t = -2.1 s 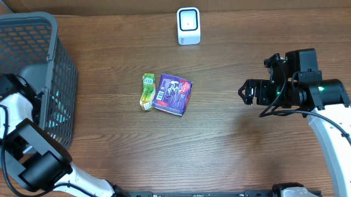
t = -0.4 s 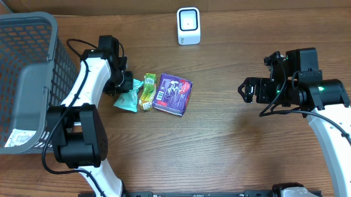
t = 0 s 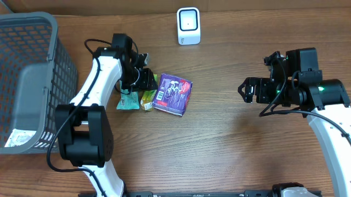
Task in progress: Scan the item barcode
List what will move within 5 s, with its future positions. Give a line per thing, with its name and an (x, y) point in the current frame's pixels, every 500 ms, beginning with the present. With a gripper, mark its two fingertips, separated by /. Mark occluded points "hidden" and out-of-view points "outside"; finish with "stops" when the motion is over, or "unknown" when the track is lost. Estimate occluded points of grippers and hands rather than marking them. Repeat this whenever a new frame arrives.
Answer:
teal packet: (128, 94) (128, 94) (128, 94) (128, 94) (128, 94) (128, 94) (128, 94) (129, 94) (130, 94) (131, 95) (151, 98)
white tube with gold cap: (30, 137) (30, 137) (30, 137) (30, 137) (30, 137) hidden hidden (66, 38) (90, 62) (114, 86) (138, 89)
green and yellow pouch: (149, 92) (149, 92) (149, 92) (149, 92) (149, 92) (149, 92) (149, 92) (149, 92) (149, 92) (149, 92) (168, 96)
purple pack: (173, 95) (173, 95) (173, 95) (173, 95) (173, 95) (173, 95) (173, 95) (173, 95) (173, 95) (173, 95) (192, 98)
robot's left gripper: (146, 87)/(155, 86) (90, 45)/(105, 40) (6, 98)/(17, 80) (23, 134)/(30, 112) (37, 145)/(45, 121) (47, 137)/(47, 136) (16, 85)/(17, 84) (103, 50)/(104, 50) (114, 80)/(115, 80) (114, 96)/(115, 96) (137, 92)/(138, 92)

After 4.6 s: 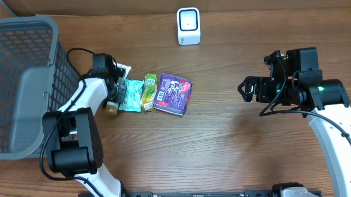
teal packet: (132, 95) (154, 98) (166, 100) stops
white tube with gold cap: (117, 89) (141, 89) (154, 89) stops
green and yellow pouch: (149, 92) (171, 96) (183, 99) stops
purple pack: (173, 95) (195, 99) (206, 101) (206, 101) (206, 101) (206, 101) (206, 101) (206, 101) (209, 99) (212, 97) (217, 91)
robot's left gripper: (116, 94)/(117, 94) (141, 93)/(142, 93) (135, 94)/(151, 95) (114, 53)/(142, 53) (109, 38)/(140, 37) stops
robot's right gripper: (239, 89)/(265, 90) (239, 89)/(265, 90) (236, 92)/(261, 93) (225, 101)/(246, 105) (215, 92)/(233, 93) (214, 88)/(231, 87) (214, 93)/(231, 93) (212, 95)/(226, 95) (211, 95)/(222, 94) (214, 95)/(215, 95) (223, 85)/(224, 85)

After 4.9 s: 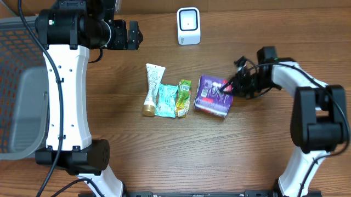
purple pack: (214, 96) (226, 73) (237, 50) (240, 42) (234, 36) (220, 27) (205, 19) (202, 8) (202, 2) (198, 4) (192, 4)
robot's right gripper: (221, 91)/(222, 92) (234, 56)/(235, 57) (252, 50)/(253, 50) (251, 45)/(252, 46) (244, 34)/(245, 35) (218, 11)/(219, 11) (203, 12)/(204, 11) outside (194, 5)/(194, 4) (193, 3)/(194, 3) (187, 5)/(188, 4)

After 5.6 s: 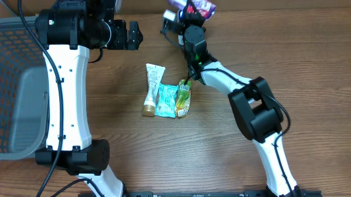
green and yellow pouch: (183, 99) (183, 99) (183, 99) (183, 99) (183, 99) (183, 99) (183, 99) (184, 99) (184, 99) (193, 97) (195, 96)
purple pack: (192, 5) (211, 32) (235, 61) (252, 78) (258, 81) (252, 84) (249, 89) (251, 85) stops
robot's right gripper: (190, 2)/(190, 1) (217, 19)/(218, 18) (248, 58)/(249, 58) (273, 82)/(279, 89) (259, 72)/(274, 83) (244, 62)/(261, 74) (191, 82)/(210, 87) (179, 95)/(197, 99) (180, 97)/(190, 99) (187, 100)/(188, 100) (198, 93)/(206, 90)

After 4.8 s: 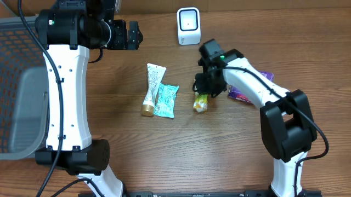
green and yellow pouch: (201, 94) (186, 99) (185, 99) (184, 99) (186, 95) (188, 95) (192, 76) (201, 49) (199, 30) (194, 6) (198, 11)
robot's right gripper: (201, 92)/(204, 92) (174, 104)/(191, 97) (179, 90)/(204, 89) (174, 108)/(194, 109) (178, 104)/(191, 104) (186, 106)/(191, 106) (198, 80)/(201, 80) (204, 63)/(204, 63) (199, 45)/(201, 45) (200, 20)/(202, 19) (211, 23)/(212, 21)

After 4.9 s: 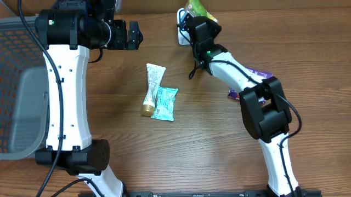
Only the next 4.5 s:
green and yellow pouch: (200, 10) (194, 14) (190, 18) (203, 54) (226, 81) (261, 80) (261, 78) (261, 75) stops
purple pack: (251, 85) (251, 85) (251, 85) (251, 85) (261, 87) (286, 91) (288, 90) (290, 89) stops
robot's right gripper: (209, 22)/(210, 21) (211, 21)/(211, 20) (196, 27)/(196, 26) (202, 63)/(203, 62) (224, 90)/(225, 90) (260, 87)/(263, 88) (220, 75)/(239, 82) (186, 78)/(206, 78) (167, 91)/(181, 79) (167, 93)/(175, 86)

